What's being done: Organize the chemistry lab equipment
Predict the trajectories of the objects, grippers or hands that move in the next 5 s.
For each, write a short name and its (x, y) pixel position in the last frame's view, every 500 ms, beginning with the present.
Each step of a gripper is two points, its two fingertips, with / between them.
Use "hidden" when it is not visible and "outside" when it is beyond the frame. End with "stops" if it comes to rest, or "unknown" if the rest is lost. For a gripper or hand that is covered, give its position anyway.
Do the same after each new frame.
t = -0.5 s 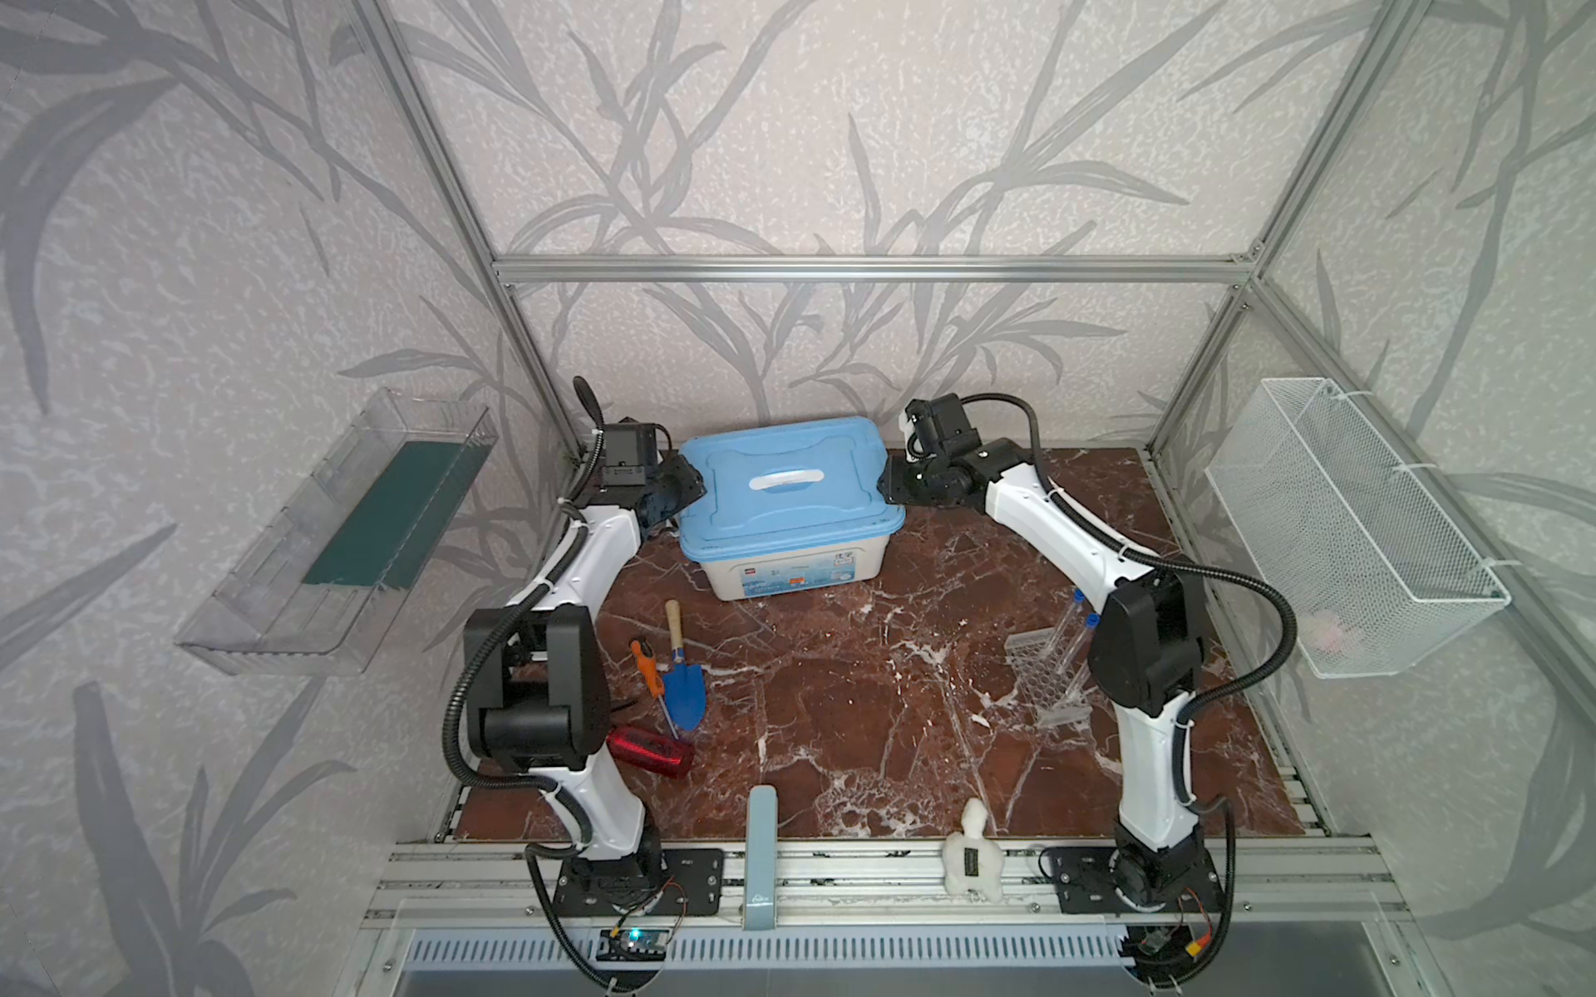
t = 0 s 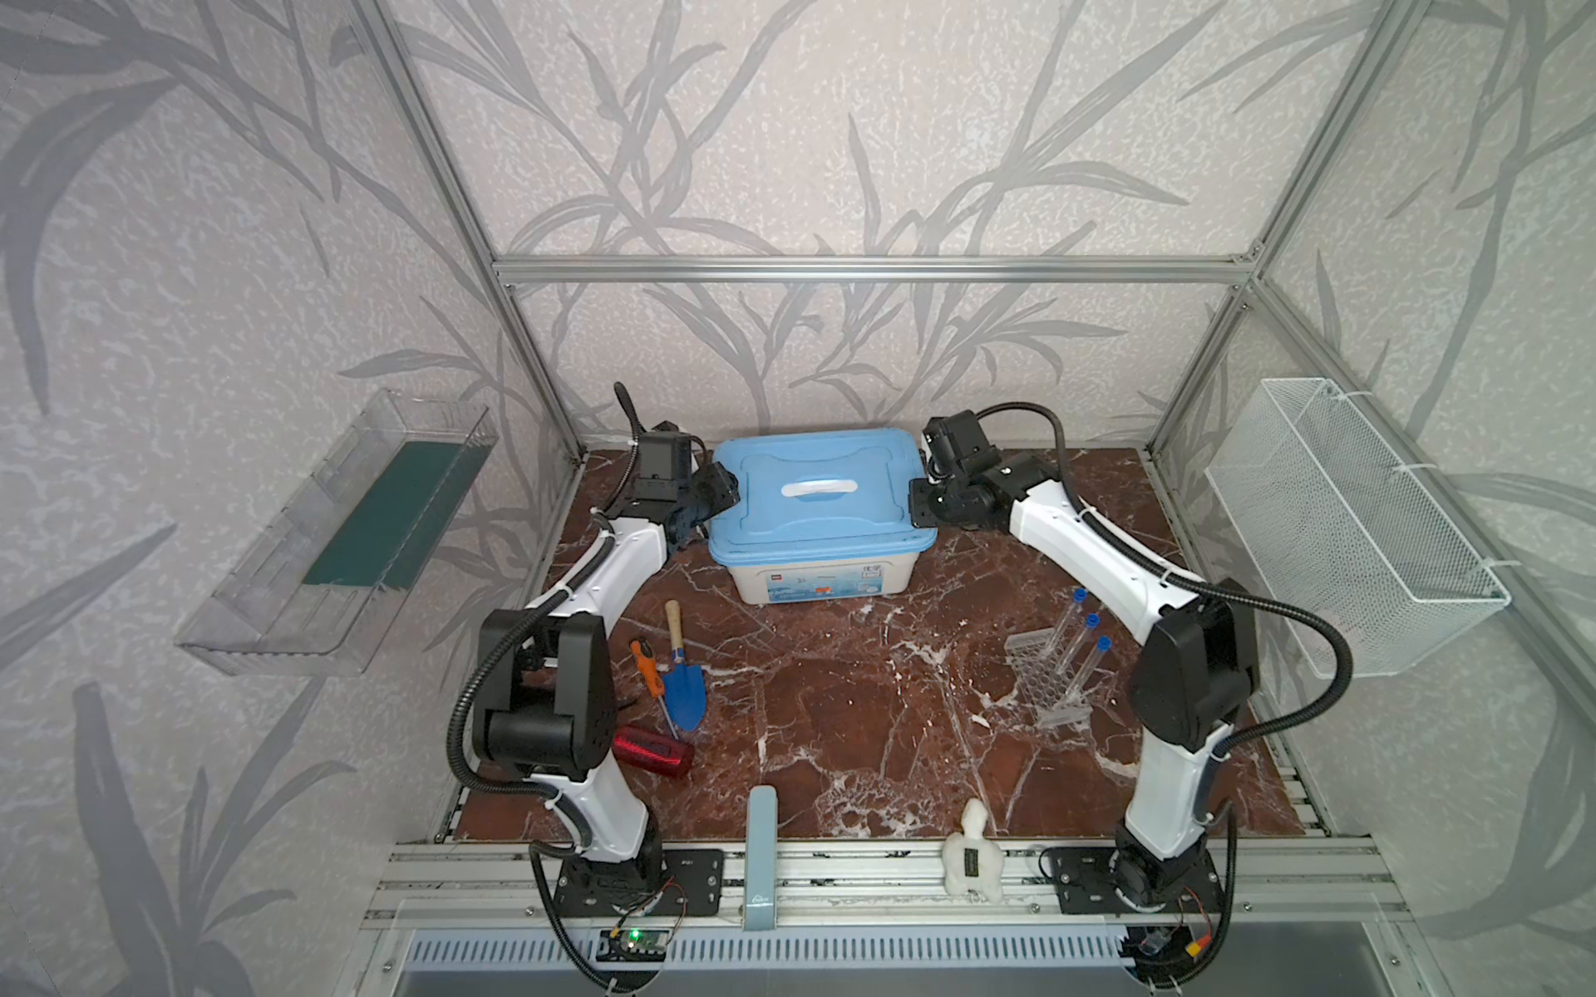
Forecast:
storage box with blue lid: (821, 516) (822, 516) (824, 516) (826, 516) (830, 516) (835, 516) (836, 514) (833, 512) (839, 514) (846, 518) (854, 521)
robot's left gripper: (716, 493)/(738, 481) (717, 497)/(749, 481) (683, 515)/(727, 486) (717, 517)/(746, 496) (721, 508)/(749, 500) (723, 503)/(749, 497) (723, 502)/(749, 495) (723, 502)/(749, 495) (722, 501)/(748, 494) (716, 499)/(742, 492) (745, 508)/(772, 498)
robot's right gripper: (910, 512)/(933, 510) (917, 507)/(940, 505) (915, 507)/(938, 505) (912, 507)/(934, 505) (915, 507)/(937, 505) (913, 515)/(967, 516) (910, 507)/(951, 518) (902, 499)/(934, 511) (899, 500)/(930, 502) (891, 517)/(928, 504) (921, 505)/(966, 496)

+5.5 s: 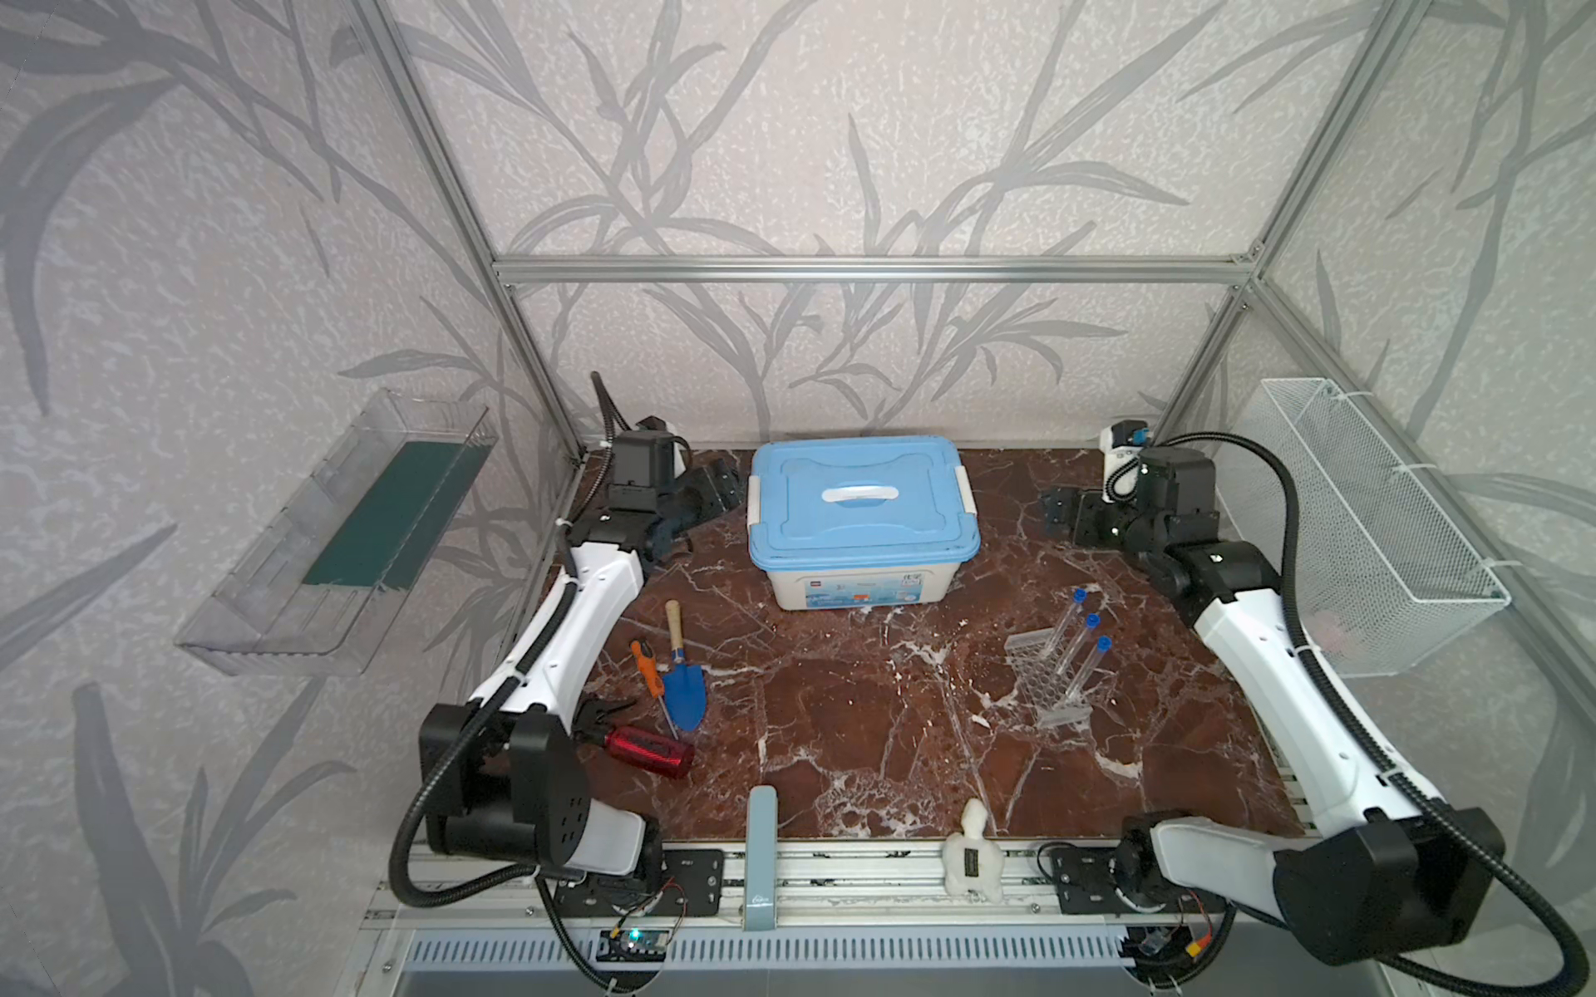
robot's left gripper: (691, 500)/(739, 477) (659, 556)/(710, 533) (618, 569)/(674, 548) (598, 588)/(658, 569) (619, 582)/(678, 570) (633, 585)/(692, 578) stops
robot's right gripper: (1039, 496)/(1106, 499) (1084, 551)/(1148, 572) (1080, 570)/(1136, 589) (1064, 571)/(1122, 587) (1061, 578)/(1118, 590) (1051, 580)/(1107, 585) (1028, 583)/(1086, 578) stops

